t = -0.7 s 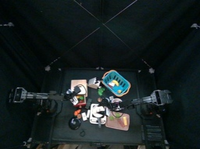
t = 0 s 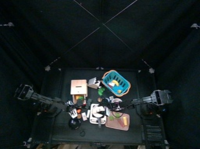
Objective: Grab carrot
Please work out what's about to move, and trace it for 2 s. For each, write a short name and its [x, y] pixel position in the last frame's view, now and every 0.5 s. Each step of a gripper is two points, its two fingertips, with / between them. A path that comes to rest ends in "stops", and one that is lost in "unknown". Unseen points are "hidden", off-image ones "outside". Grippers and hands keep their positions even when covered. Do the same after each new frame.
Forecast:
left gripper: [74, 118]/[77, 115] [77, 119]/[80, 116] stops

